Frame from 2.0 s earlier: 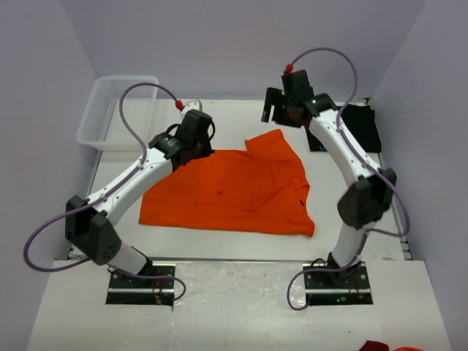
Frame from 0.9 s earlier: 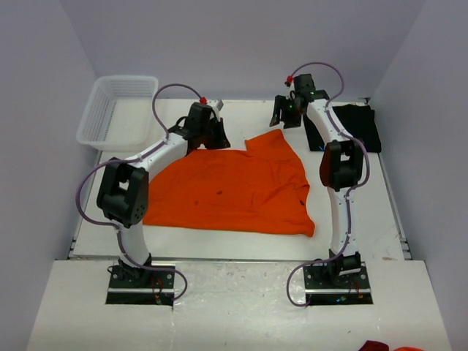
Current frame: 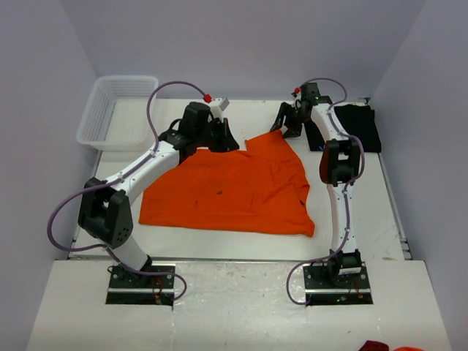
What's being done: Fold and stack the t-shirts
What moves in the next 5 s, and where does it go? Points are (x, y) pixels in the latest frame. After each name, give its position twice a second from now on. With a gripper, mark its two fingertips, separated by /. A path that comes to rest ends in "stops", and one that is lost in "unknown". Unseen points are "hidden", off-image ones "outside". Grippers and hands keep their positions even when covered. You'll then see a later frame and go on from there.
robot's left gripper: (239, 147)/(239, 147) (238, 146)/(238, 146) (231, 149)/(231, 149) (227, 153)/(227, 153) (217, 166)/(217, 166) (208, 175)/(208, 175) stops
robot's right gripper: (271, 132)/(282, 137) (273, 132)/(282, 137) (270, 138)/(277, 142) (274, 143)/(274, 143) (274, 137)/(274, 137) (267, 154)/(267, 154) (259, 174)/(268, 173) (259, 169)/(269, 168) (253, 167)/(262, 166) (244, 165)/(252, 163) (247, 166)/(252, 165)

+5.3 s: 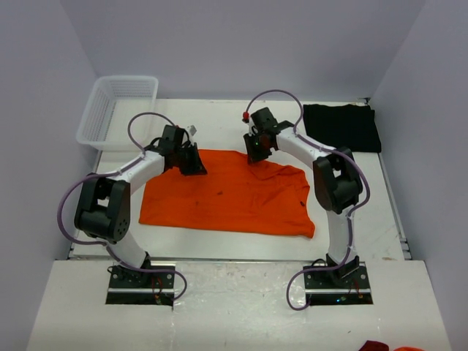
robot's left gripper: (207, 173)/(207, 173) (207, 171)/(207, 171) (206, 171)/(206, 171) (207, 170)/(207, 170) (206, 171)/(206, 171) (192, 160)/(196, 159) (178, 143)/(185, 141) (165, 147)/(171, 146) (168, 151)/(168, 151) (185, 160)/(185, 160) (181, 180)/(191, 179)
robot's right gripper: (249, 163)/(252, 162) (248, 165)/(253, 163) (247, 167)/(253, 166) (249, 171)/(252, 170) (252, 170)/(252, 170) (255, 159)/(255, 159) (266, 154)/(266, 154) (274, 149)/(274, 149) stops

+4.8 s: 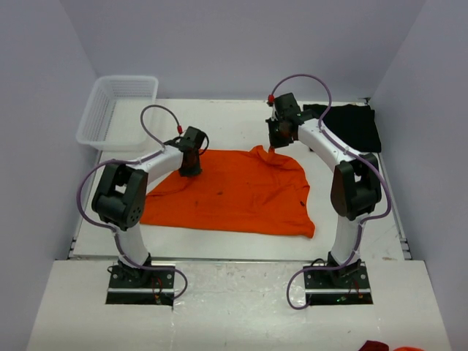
orange t-shirt: (232, 192) (232, 192) (232, 192) (232, 192) (232, 192) (230, 192) (230, 192) (230, 192) (228, 190) (227, 185) (227, 183)
robot's left gripper: (189, 175)/(195, 174) (185, 171)/(193, 170) (188, 164)/(196, 163) (190, 169)/(195, 168) (189, 172)/(194, 171) (185, 171)/(191, 170) (187, 171)/(187, 171) (187, 165)/(187, 165) (177, 140)/(177, 140) (160, 139)/(160, 139) (158, 137)/(158, 137)
robot's right gripper: (272, 147)/(272, 147) (272, 148)/(272, 148) (272, 148)/(272, 148) (272, 148)/(272, 148) (272, 148)/(272, 148) (272, 148)/(272, 148) (272, 148)/(272, 148) (272, 148)/(272, 148) (280, 142)/(280, 142) (295, 132)/(295, 132) (293, 123)/(293, 123)

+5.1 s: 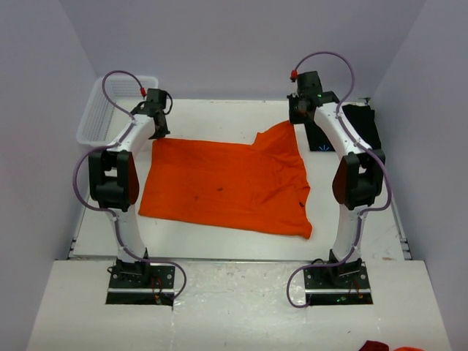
orange t-shirt: (227, 183) (227, 184) (227, 187) (226, 193) (226, 199) stops
robot's left gripper: (158, 137)/(158, 137) (159, 138)/(159, 138) (158, 146)/(158, 146) (152, 155)/(152, 155) (146, 167)/(146, 167) (146, 179)/(151, 178) (149, 163)/(154, 161) (155, 167)/(158, 166) (160, 169)/(162, 168) stops
robot's right gripper: (293, 122)/(293, 122) (291, 123)/(291, 123) (294, 141)/(294, 141) (293, 161)/(293, 161) (298, 180)/(298, 180) (293, 196)/(293, 196) (290, 203)/(291, 203) (268, 193)/(286, 192) (258, 183)/(267, 181) (256, 182)/(263, 181) (257, 186)/(261, 185)

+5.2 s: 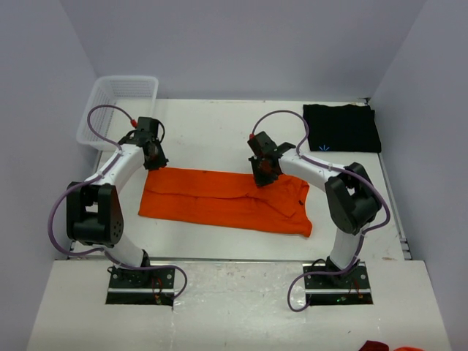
orange t-shirt: (226, 200) (226, 200) (226, 200) (226, 200) (226, 200) (226, 200) (226, 200) (226, 199) (227, 194) (237, 193) (244, 197)
robot's left gripper: (160, 168)/(163, 167) (160, 168)/(163, 167) (161, 172)/(163, 171) (167, 176)/(169, 176) (170, 175)/(171, 175) (172, 176)/(172, 176) (174, 173)/(174, 173) (173, 176)/(173, 176) (173, 177)/(173, 177) (200, 196)/(200, 196) (213, 222)/(213, 222)
robot's right gripper: (258, 186)/(260, 185) (259, 192)/(259, 192) (241, 233)/(259, 226) (277, 203)/(277, 203) (279, 211)/(279, 211) (271, 207)/(278, 207) (267, 197)/(267, 197) (267, 195)/(267, 195) (261, 185)/(261, 185) (266, 170)/(266, 170) (263, 146)/(263, 146)

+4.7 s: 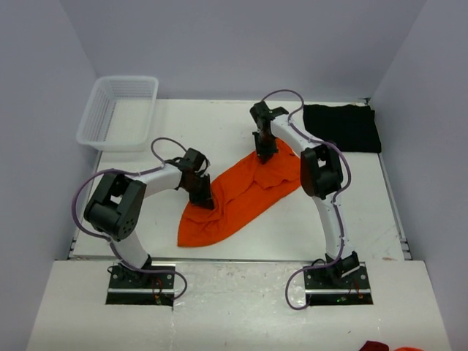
orange t-shirt: (241, 194) (245, 198) (245, 198) (245, 198) (233, 187) (224, 177) (222, 177) (224, 176) (230, 174) stops
robot's left gripper: (212, 208)/(212, 208) (219, 212)/(219, 212) (255, 176)/(255, 176) (270, 164)/(270, 164) (265, 156)/(265, 156) (232, 134)/(232, 134) (230, 133)/(230, 133) (230, 133)/(230, 133) (230, 132)/(230, 132) (231, 126)/(232, 126) (204, 114)/(211, 114)
robot's right gripper: (264, 163)/(264, 163) (264, 139)/(264, 139) (307, 127)/(307, 127) (308, 174)/(308, 174) (271, 199)/(271, 199) (231, 211)/(231, 211) (237, 226)/(237, 226) (240, 225)/(240, 225) (256, 218)/(256, 218) (258, 218)/(262, 218) (263, 219)/(283, 218)

